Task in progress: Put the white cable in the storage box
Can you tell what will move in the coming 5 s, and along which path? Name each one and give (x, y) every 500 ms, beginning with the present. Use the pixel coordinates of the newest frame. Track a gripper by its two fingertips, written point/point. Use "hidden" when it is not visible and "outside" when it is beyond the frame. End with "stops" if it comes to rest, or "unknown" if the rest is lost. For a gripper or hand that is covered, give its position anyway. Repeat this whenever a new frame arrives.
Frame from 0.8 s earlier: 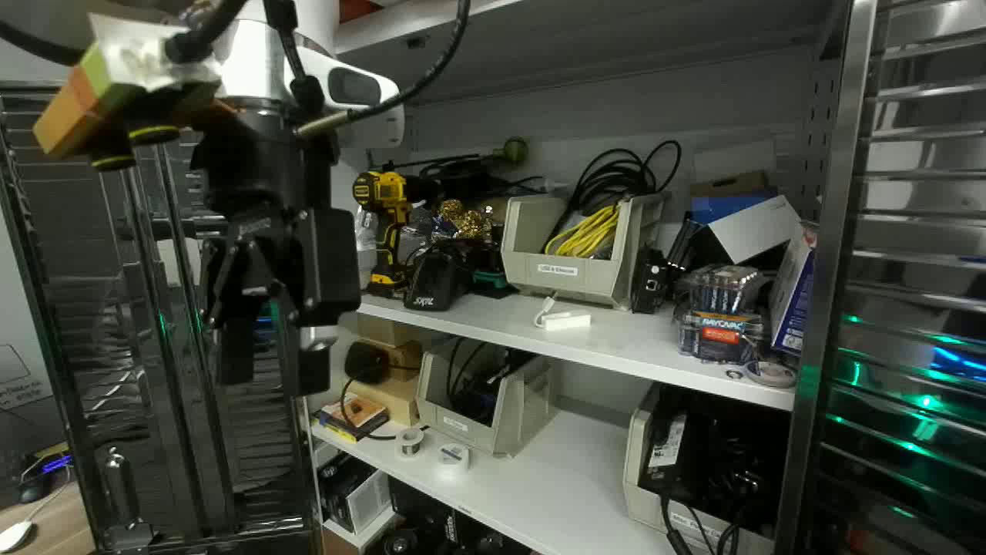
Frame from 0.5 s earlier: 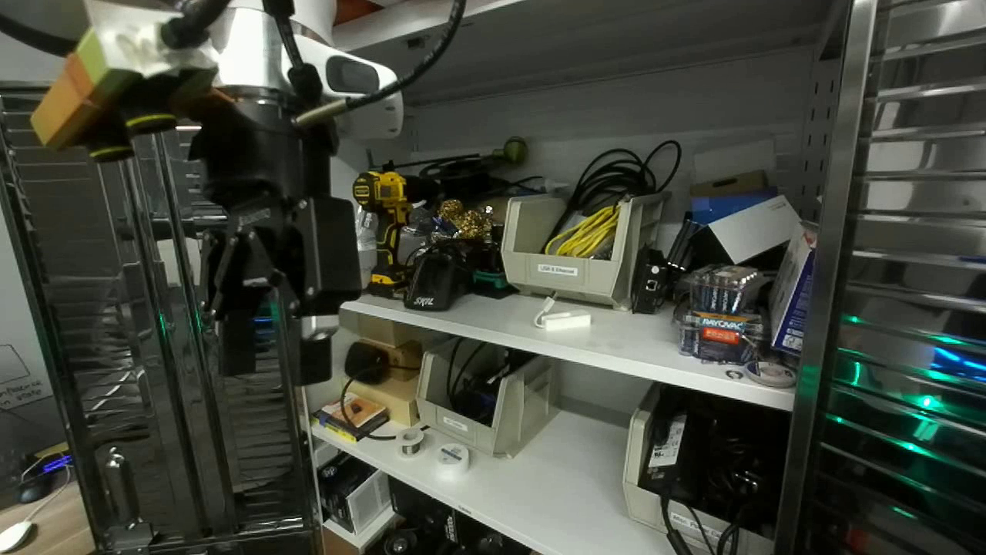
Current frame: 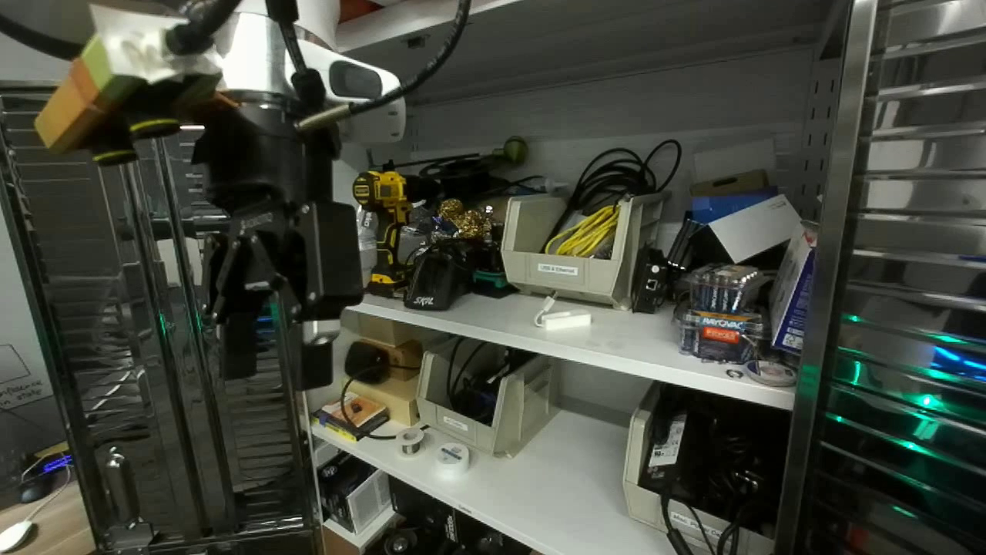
white cable with adapter: (561, 318) (561, 318) (561, 318) (561, 318) (561, 318) (561, 318) (561, 318) (562, 319) (559, 315) (553, 306) (553, 268)
gripper: (314, 386)/(244, 379) (399, 362)/(325, 357) (498, 346)/(425, 343) (566, 325)/(503, 320) (566, 315)/(517, 299) (586, 308)/(540, 293) (596, 322)/(550, 309) (588, 331)/(557, 323) (571, 330)/(556, 327) (565, 316)/(550, 313) (565, 279)/(549, 278)

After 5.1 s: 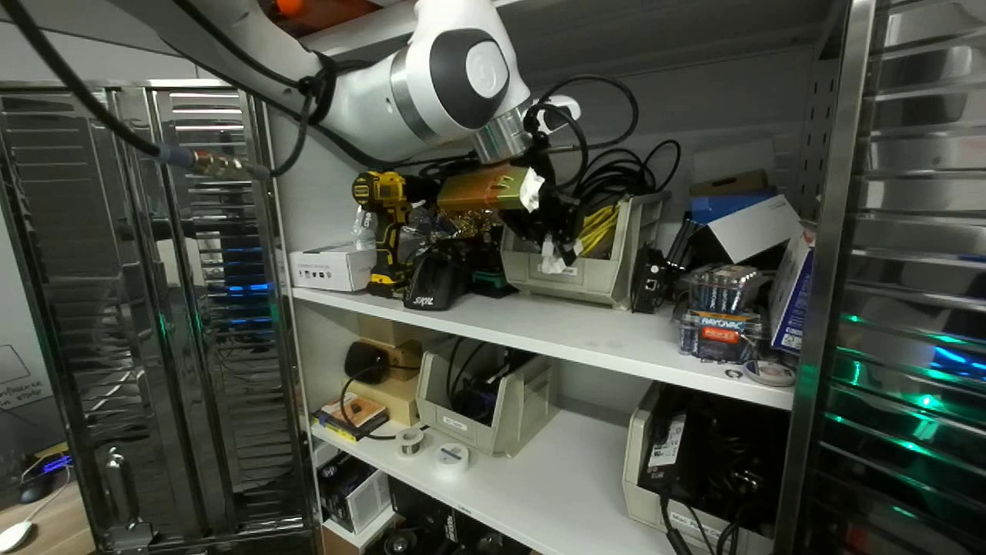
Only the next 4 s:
white cable with adapter: (556, 257) (558, 234) (559, 237) (561, 240) hidden hidden hidden hidden (533, 250)
beige storage box with cables: (581, 250) (581, 250) (580, 250) (579, 250) (578, 251) (558, 257) stops
gripper: (571, 262)/(555, 262) (572, 233)/(557, 234) (578, 223)/(561, 225) (599, 219)/(557, 226) (576, 248)/(529, 252) (548, 245)/(497, 252) (549, 132)/(493, 157) (432, 264)/(380, 271) (405, 265)/(350, 272)

